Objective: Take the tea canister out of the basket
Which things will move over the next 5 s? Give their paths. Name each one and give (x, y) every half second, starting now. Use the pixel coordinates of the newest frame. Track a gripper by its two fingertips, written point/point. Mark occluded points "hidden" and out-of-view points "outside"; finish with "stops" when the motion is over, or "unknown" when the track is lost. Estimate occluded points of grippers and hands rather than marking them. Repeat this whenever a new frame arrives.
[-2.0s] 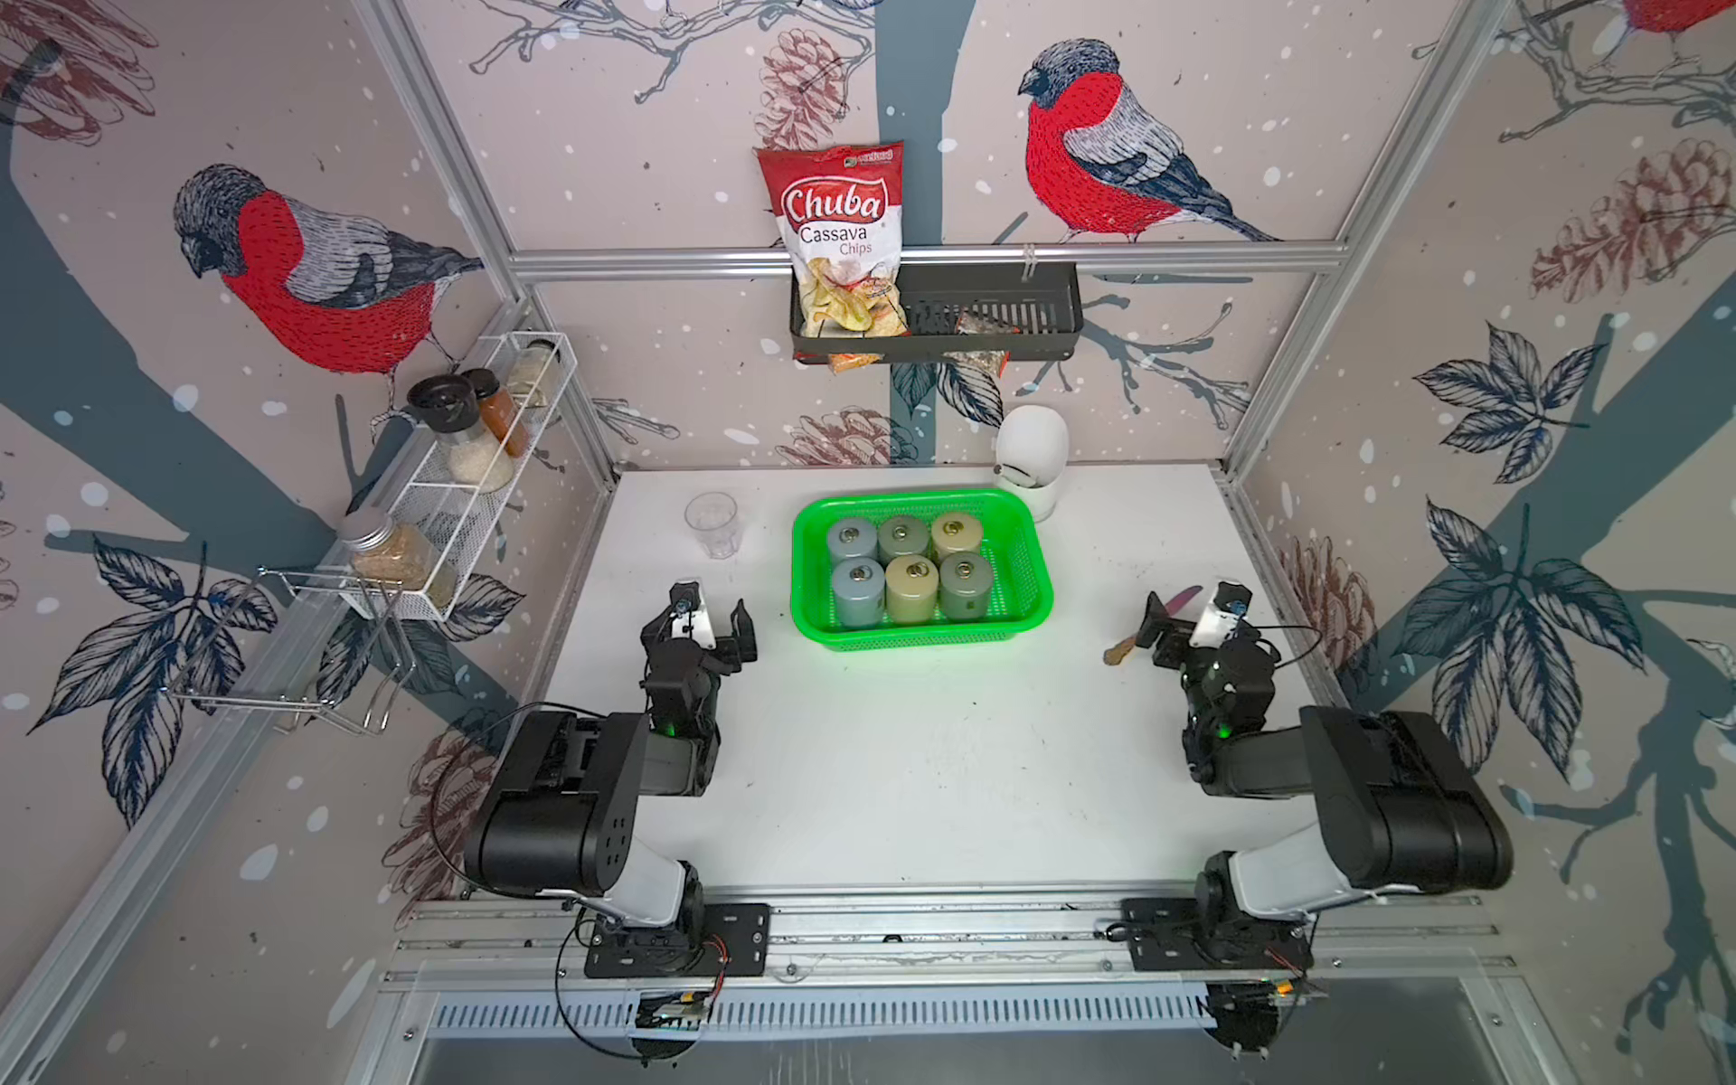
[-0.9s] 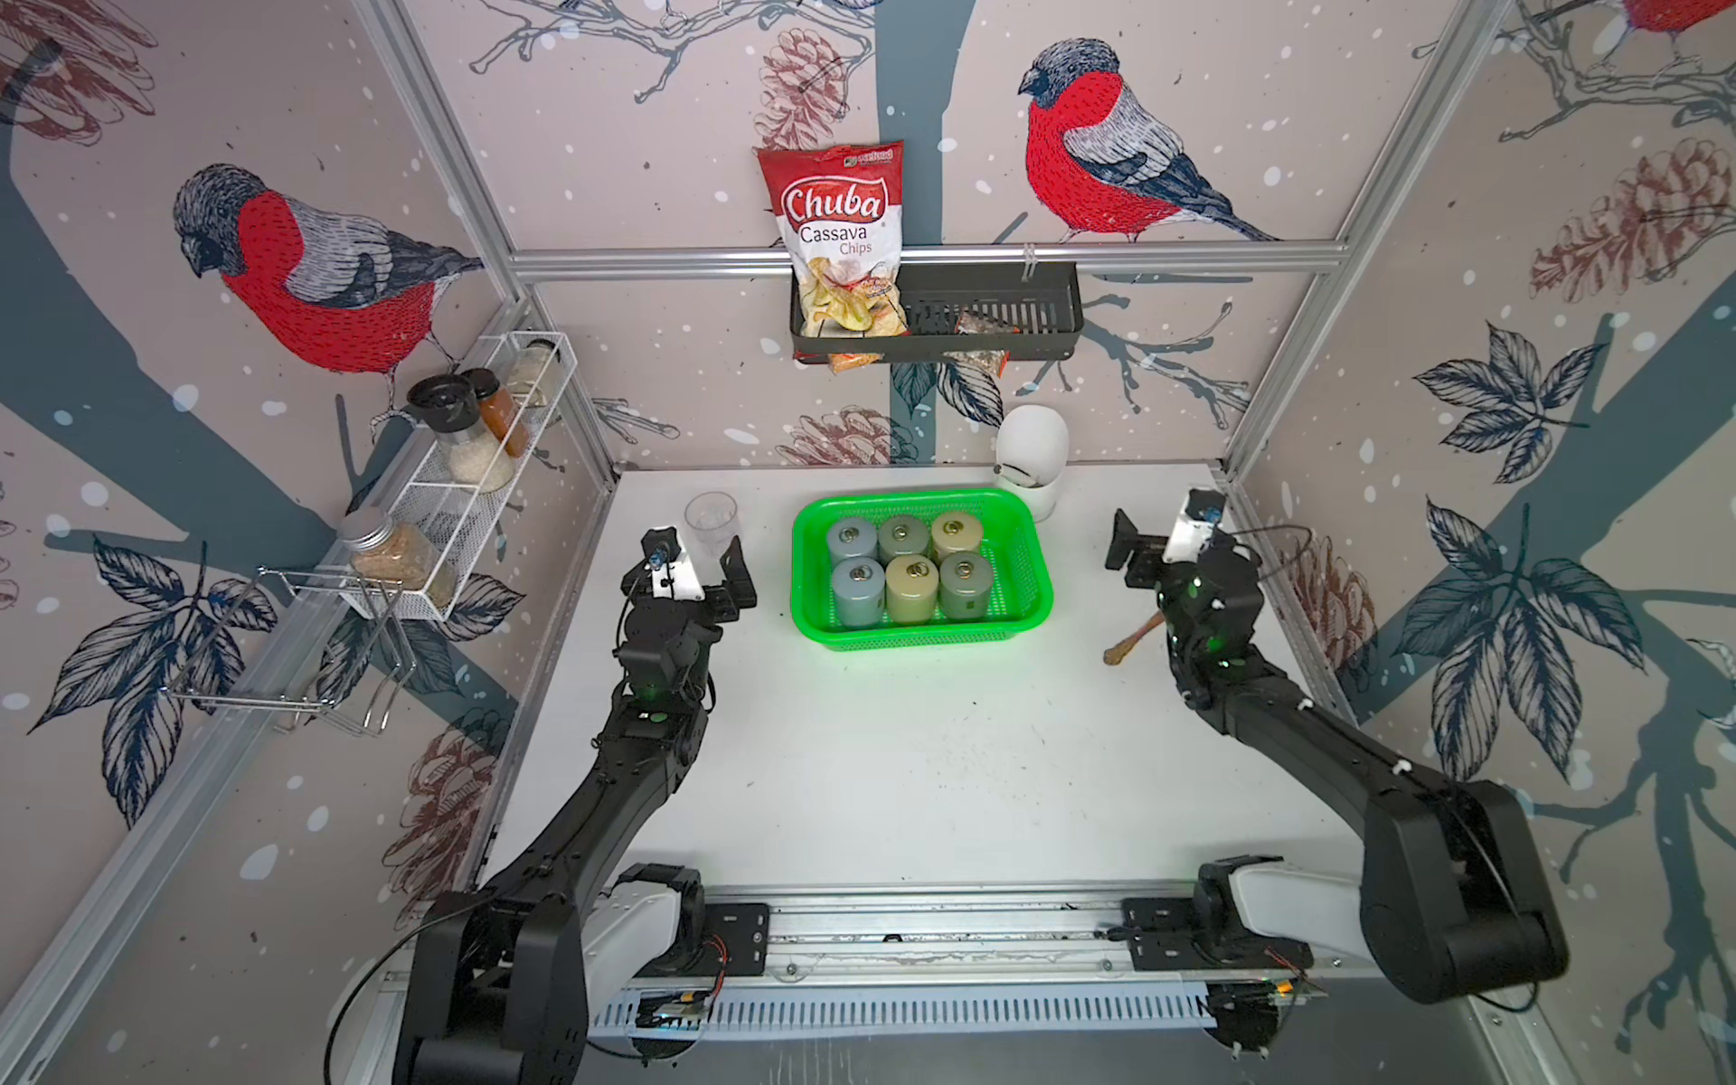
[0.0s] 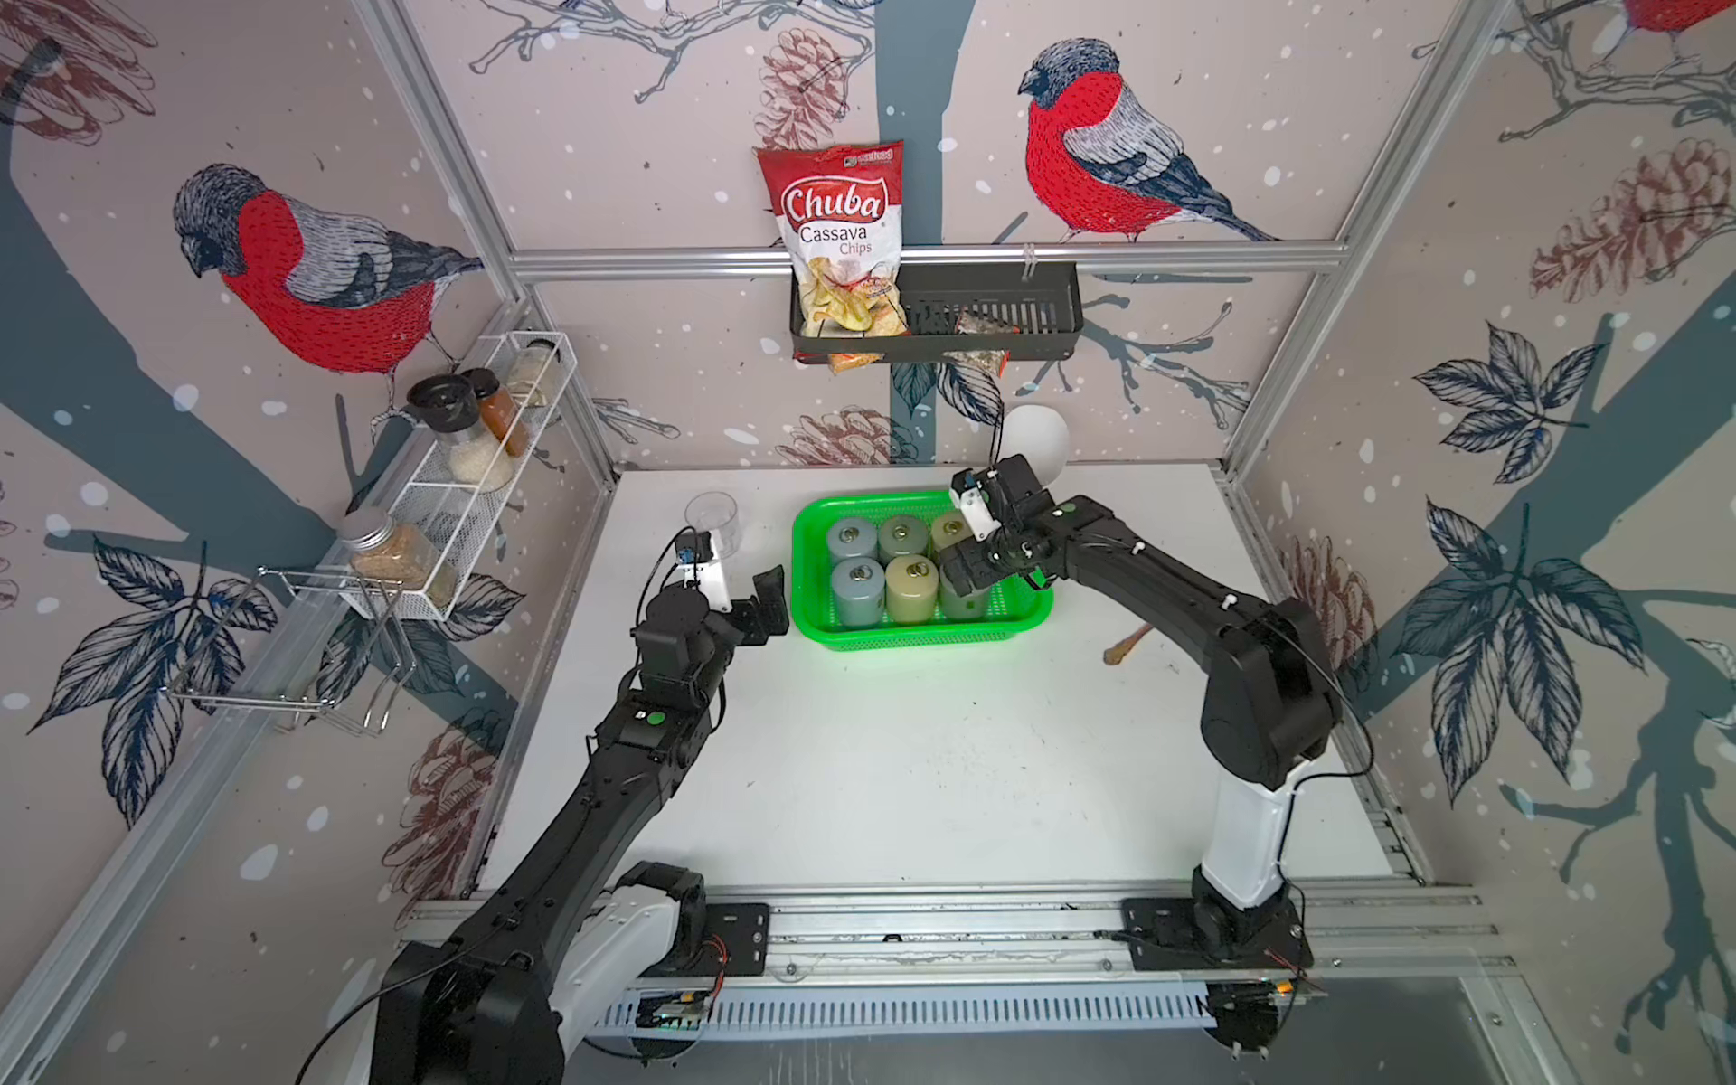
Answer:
green tea canister: (966, 586) (966, 586) (966, 586) (966, 584) (968, 574) (944, 553) (858, 644) (823, 692) stops
robot's left gripper: (711, 573)/(779, 569) (713, 575)/(782, 572) (713, 579)/(781, 576) (712, 581)/(781, 578) (708, 576)/(778, 573) (703, 563)/(774, 559) (680, 574)/(754, 565) (637, 584)/(714, 566) stops
robot's right gripper: (948, 572)/(1003, 546) (944, 592)/(995, 564) (940, 590)/(987, 563) (939, 590)/(981, 565) (944, 580)/(988, 556) (931, 542)/(980, 509) (833, 658)/(871, 606) (799, 709)/(833, 659) (812, 707)/(848, 660) (808, 708)/(844, 662) (800, 673)/(845, 623)

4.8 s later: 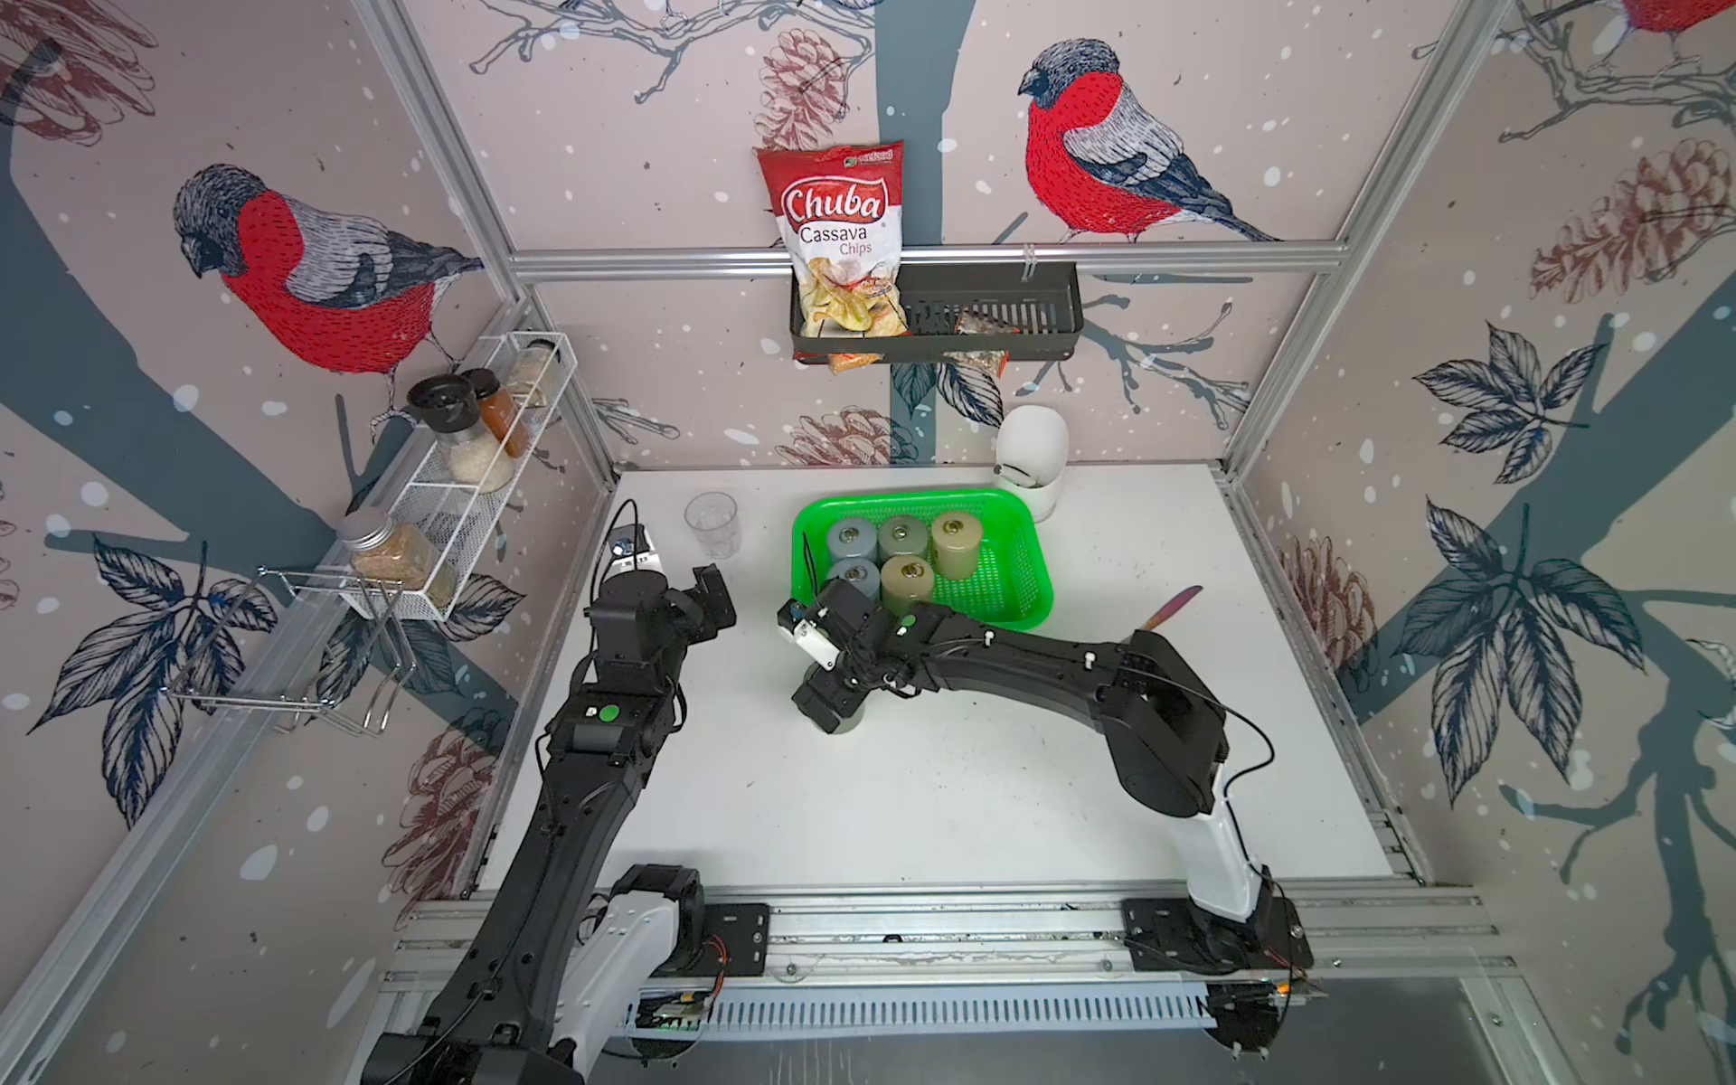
yellow tea canister: (906, 589) (906, 589) (906, 589) (906, 589) (906, 589) (906, 589) (906, 589) (910, 581) (907, 554) (910, 603) (911, 656)
robot's left gripper: (638, 588)/(712, 569) (648, 580)/(722, 564) (709, 576)/(778, 574) (715, 576)/(783, 576) stops
robot's right gripper: (803, 708)/(845, 656) (835, 597)/(888, 557) (910, 586)/(961, 552) (895, 596)/(939, 560) (885, 601)/(926, 566) (882, 598)/(918, 567) (882, 597)/(918, 567) (887, 594)/(924, 563) (889, 558)/(930, 523) (892, 609)/(934, 564) (897, 676)/(937, 632)

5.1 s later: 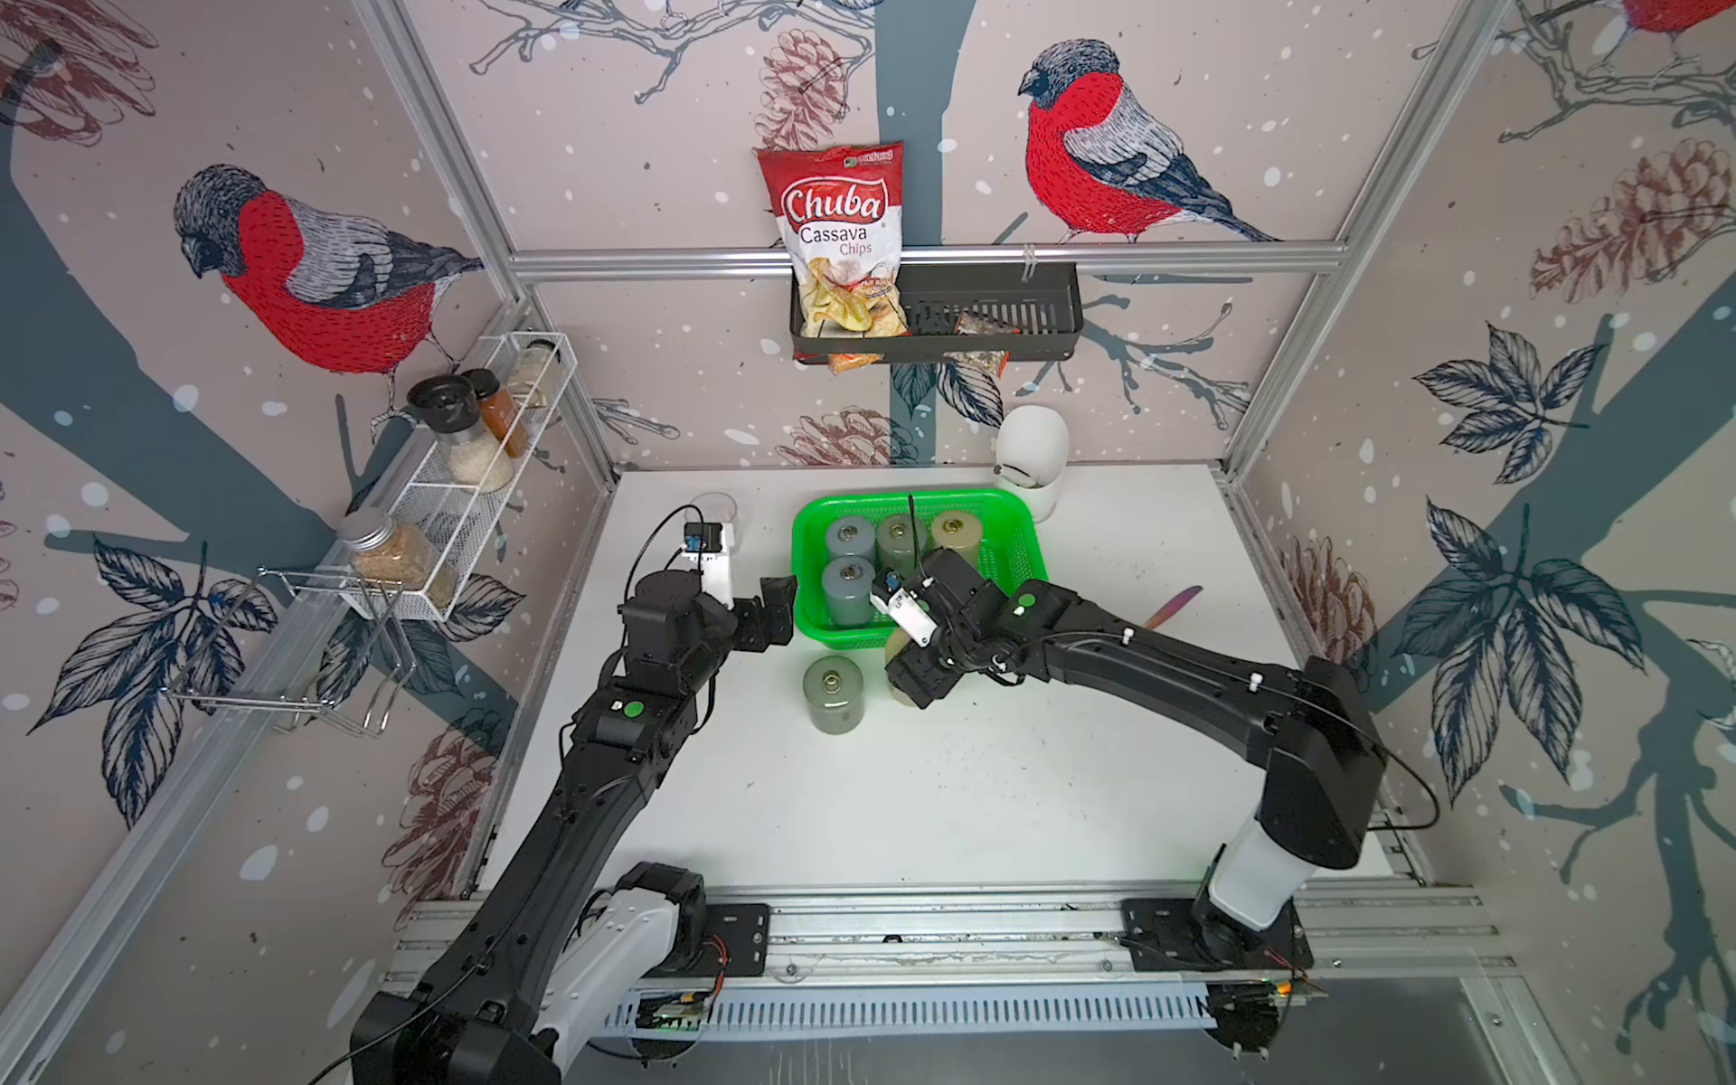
robot's right gripper: (894, 680)/(933, 637) (881, 692)/(921, 651) (881, 700)/(921, 660) (872, 701)/(911, 661) (871, 700)/(911, 660) (867, 706)/(912, 657) (876, 619)/(928, 576) (849, 581)/(903, 549) (831, 592)/(884, 562) stops

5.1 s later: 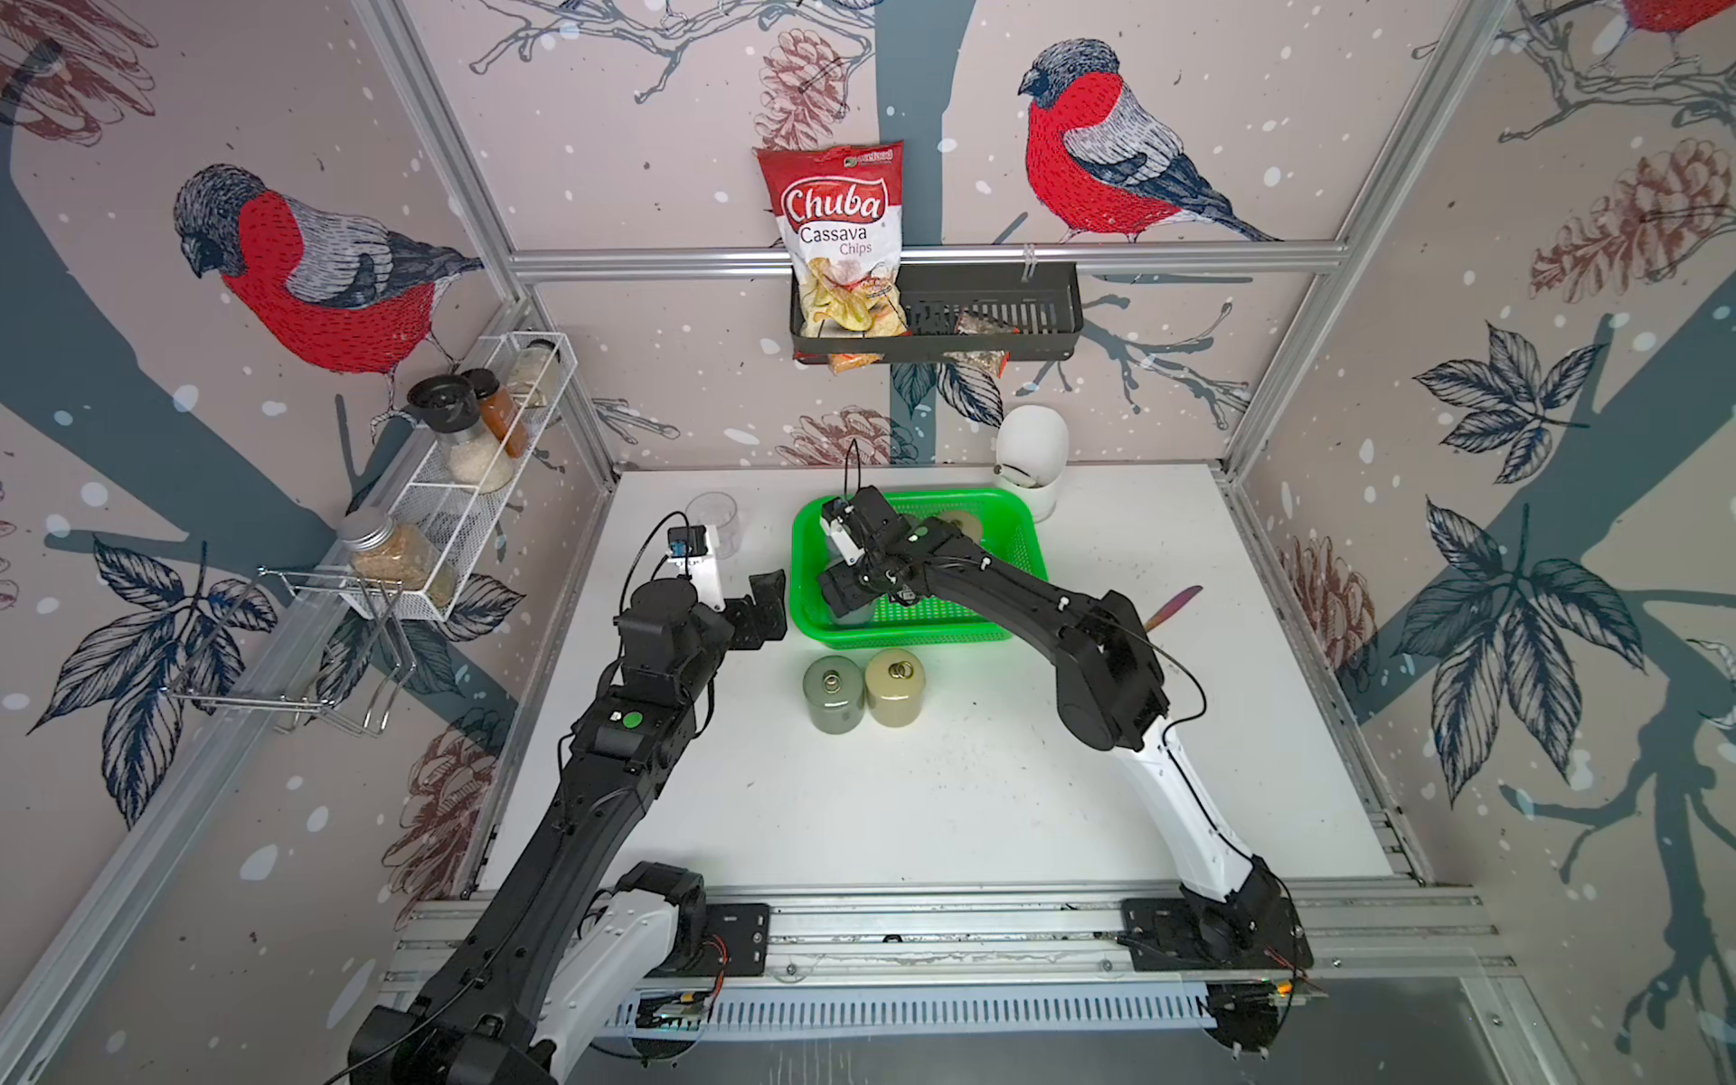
blue-grey tea canister: (849, 591) (849, 591) (856, 566) (898, 573) (958, 620) (976, 667) (966, 678) stops
robot's left gripper: (712, 577)/(781, 574) (712, 575)/(781, 572) (710, 571)/(780, 568) (724, 558)/(788, 553) (753, 564)/(810, 560) (755, 571)/(813, 568) (754, 572)/(813, 568) (754, 572)/(813, 568) (754, 572)/(813, 568) (764, 551)/(822, 547) (814, 531)/(865, 530)
robot's right gripper: (825, 596)/(869, 571) (824, 594)/(866, 570) (831, 574)/(876, 550) (872, 551)/(921, 522) (945, 640)/(995, 606) (955, 670)/(1005, 643) (944, 680)/(992, 654) (937, 684)/(985, 658) (933, 685)/(985, 657) (942, 653)/(1000, 625) (982, 582)/(1043, 564)

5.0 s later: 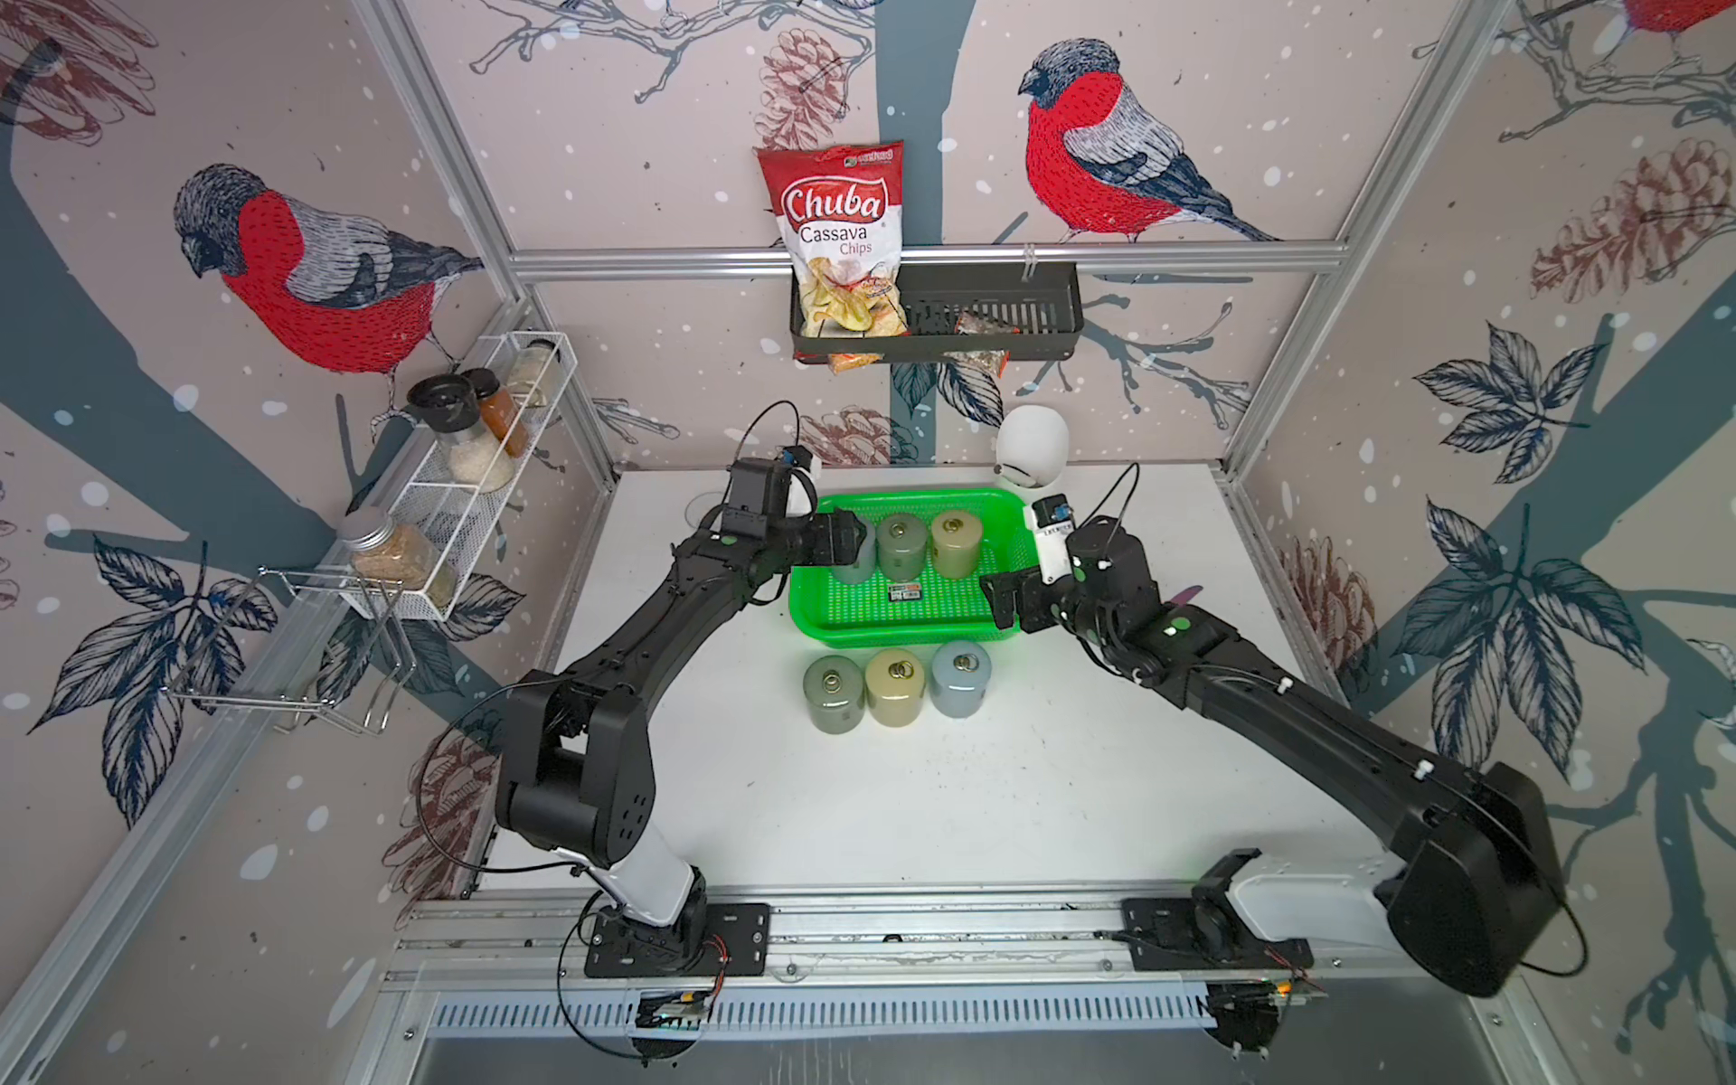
blue-grey tea canister: (852, 548) (852, 548) (852, 548) (852, 548) (852, 548) (852, 548) (852, 548) (852, 548) (852, 548) (860, 552) (912, 555)
robot's left gripper: (814, 531)/(865, 530) (783, 537)/(831, 529) (779, 554)/(825, 545) (779, 562)/(825, 553) (778, 565)/(825, 556) (777, 565)/(824, 556) (776, 563)/(824, 556) (776, 566)/(823, 558) (776, 567)/(823, 559) (775, 565)/(822, 558) (815, 561)/(862, 562)
robot's right gripper: (982, 582)/(1043, 564) (899, 539)/(944, 501) (842, 535)/(875, 491) (838, 553)/(870, 511) (830, 563)/(861, 519) (823, 571)/(850, 526) (824, 582)/(845, 538) (824, 588)/(848, 541) (826, 588)/(847, 547) (834, 584)/(860, 543) (875, 558)/(911, 513)

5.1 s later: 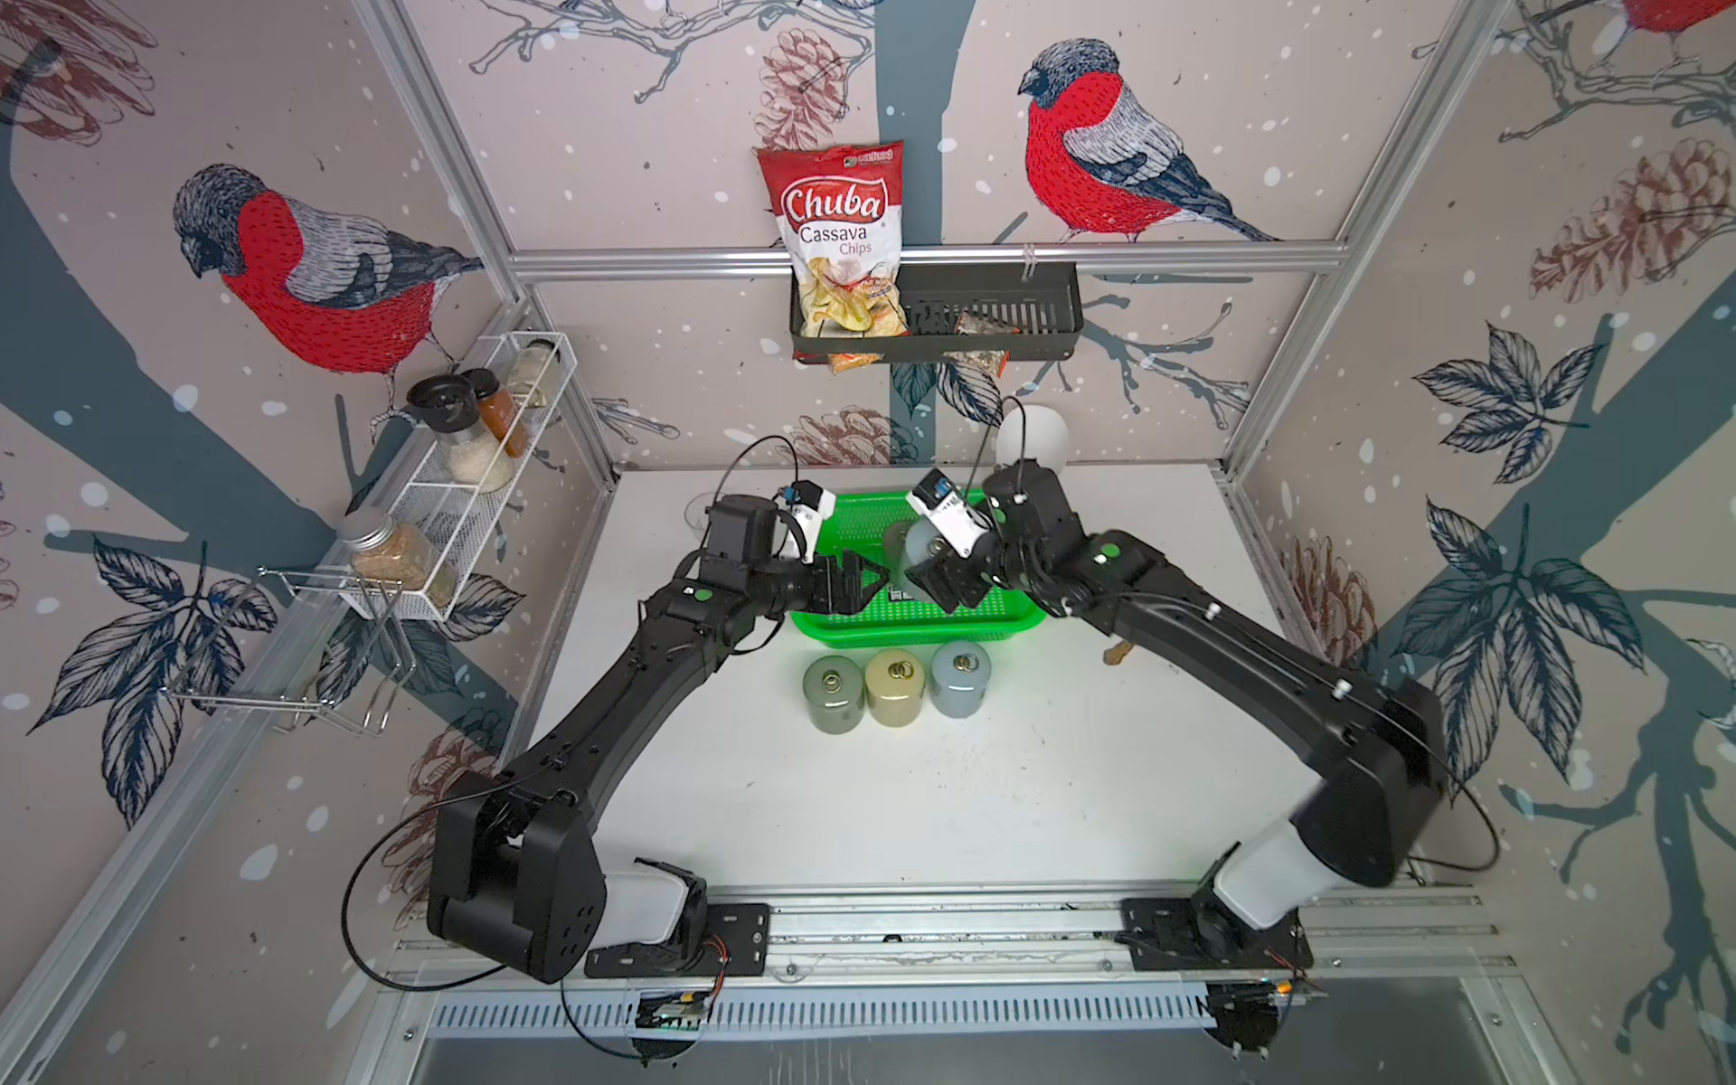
blue-grey tea canister: (930, 556) (1036, 643) (1028, 666) stops
robot's left gripper: (842, 572)/(889, 575) (902, 614)/(949, 625) (907, 617)/(955, 627) (910, 615)/(958, 626) (911, 615)/(959, 626) (911, 617)/(958, 627) (910, 615)/(958, 626) (899, 604)/(949, 615) (829, 568)/(880, 566) (809, 576)/(858, 572) (809, 580)/(858, 576)
robot's right gripper: (909, 573)/(949, 528) (1010, 653)/(1060, 619) (1006, 672)/(1058, 649) (1004, 670)/(1055, 652) (999, 671)/(1050, 653) (998, 670)/(1049, 651) (990, 662)/(1050, 639) (990, 625)/(1053, 602) (909, 552)/(967, 521) (881, 560)/(939, 546) (881, 557)/(937, 551)

